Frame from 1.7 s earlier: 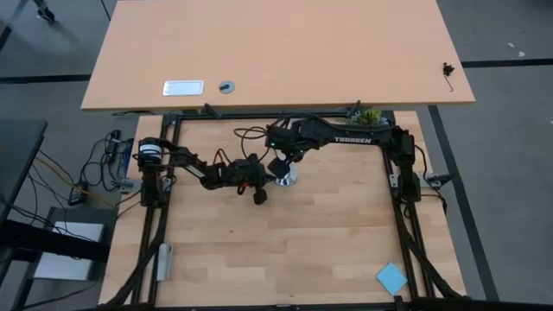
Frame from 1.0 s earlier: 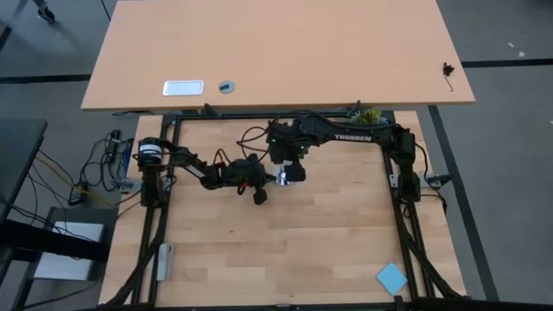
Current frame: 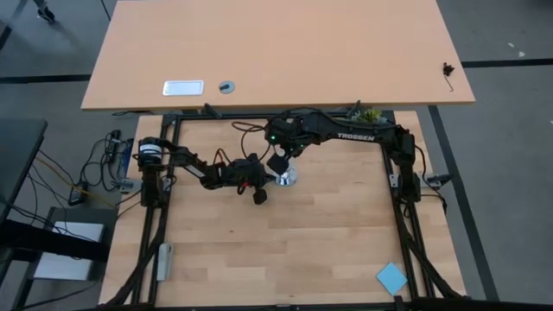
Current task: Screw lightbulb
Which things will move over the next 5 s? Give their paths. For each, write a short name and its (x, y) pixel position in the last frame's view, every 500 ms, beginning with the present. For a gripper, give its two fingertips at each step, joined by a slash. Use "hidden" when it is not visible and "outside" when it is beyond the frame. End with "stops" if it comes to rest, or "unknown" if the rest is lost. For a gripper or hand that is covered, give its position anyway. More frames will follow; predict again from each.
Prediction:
robot's right gripper: (277, 163)/(289, 149) (280, 168)/(292, 154) (283, 169)/(284, 155) (284, 169)/(283, 152) (278, 166)/(290, 153) (281, 168)/(289, 155) (288, 168)/(285, 153) (274, 161)/(283, 147) (278, 167)/(289, 155) (283, 165)/(279, 150) (276, 164)/(276, 147)

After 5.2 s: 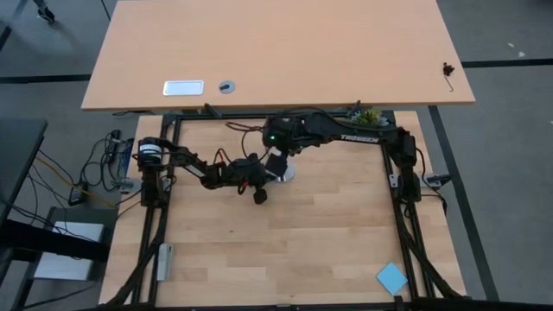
white lightbulb: (278, 155) (279, 155) (279, 156) (279, 157) (279, 158) (292, 138) (290, 126) (283, 127) (290, 133) (297, 140) (298, 152)
robot's left gripper: (274, 179)/(274, 179) (274, 179)/(274, 179) (274, 179)/(274, 179) (274, 179)/(274, 179) (274, 179)/(274, 179) (275, 178)/(275, 178) (275, 178)/(275, 178) (276, 175)/(276, 175) (274, 171)/(274, 171) (268, 167)/(268, 167) (266, 166)/(266, 166)
robot's right gripper: (272, 161)/(279, 145) (279, 161)/(287, 147) (281, 162)/(280, 149) (277, 157)/(277, 143) (289, 159)/(291, 148) (294, 138)/(294, 137) (298, 112)/(298, 112) (288, 107)/(288, 106) (284, 114)/(284, 113) (287, 117)/(287, 117) (282, 125)/(282, 125)

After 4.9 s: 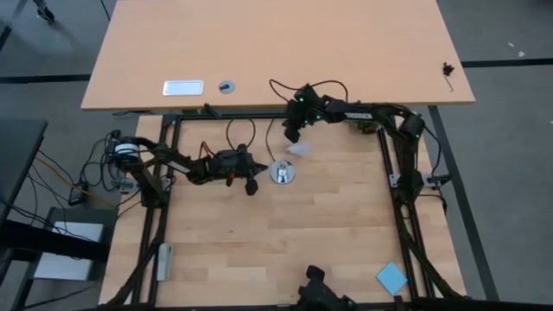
white lightbulb: (299, 149) (297, 157) (296, 160) (297, 155) (297, 143) (294, 135) (292, 132) (294, 135) (298, 143) (298, 154) (298, 155)
robot's left gripper: (268, 166)/(268, 167) (257, 165)/(257, 165) (257, 165)/(257, 165) (257, 164)/(257, 164) (256, 164)/(256, 164) (255, 165)/(255, 165) (255, 165)/(255, 165) (252, 165)/(252, 165) (239, 165)/(239, 165) (234, 166)/(234, 167) (225, 169)/(225, 169)
robot's right gripper: (282, 125)/(282, 125) (287, 134)/(287, 134) (296, 152)/(296, 152) (295, 156)/(295, 155) (296, 164)/(296, 163) (320, 166)/(320, 166) (336, 166)/(336, 166) (345, 172)/(345, 172) stops

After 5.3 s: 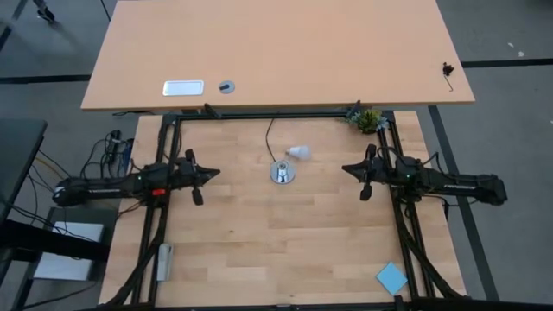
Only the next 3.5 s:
white lightbulb: (299, 152) (297, 141) (298, 142) (298, 143) (298, 145) (298, 151) (298, 150) (297, 142)

